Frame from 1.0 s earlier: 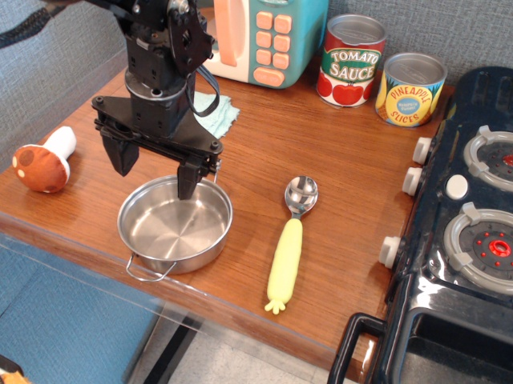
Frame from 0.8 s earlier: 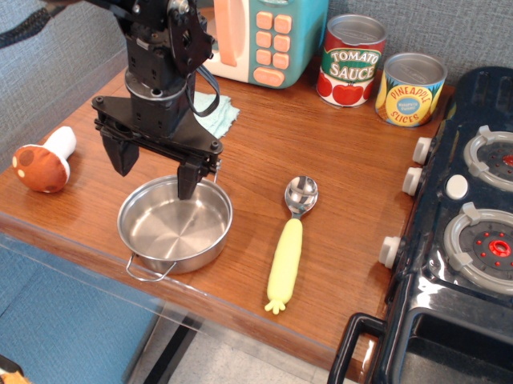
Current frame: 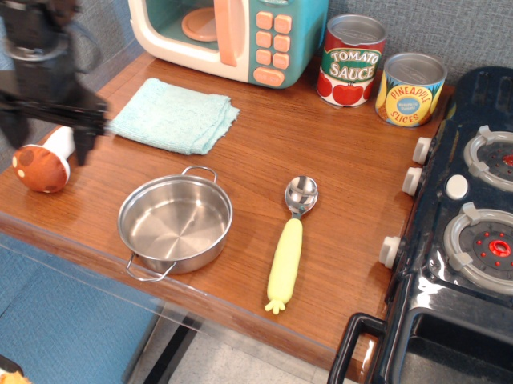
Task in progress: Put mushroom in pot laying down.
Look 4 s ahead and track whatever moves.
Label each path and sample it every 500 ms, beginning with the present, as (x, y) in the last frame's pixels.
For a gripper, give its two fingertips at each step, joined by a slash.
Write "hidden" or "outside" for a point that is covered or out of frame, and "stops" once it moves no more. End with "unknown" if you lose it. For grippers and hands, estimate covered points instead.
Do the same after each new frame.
plush mushroom with brown cap: (45, 161) (48, 159) (62, 152) (81, 142) (157, 172) (179, 201) (173, 229) stops
black robot gripper: (18, 147)/(82, 164) (6, 175)/(64, 185) (29, 176)/(78, 186) (51, 169)/(93, 179) (124, 199)/(168, 213) (132, 215)/(195, 237) (126, 203)/(191, 229) (124, 199)/(189, 225) (123, 198)/(188, 224)

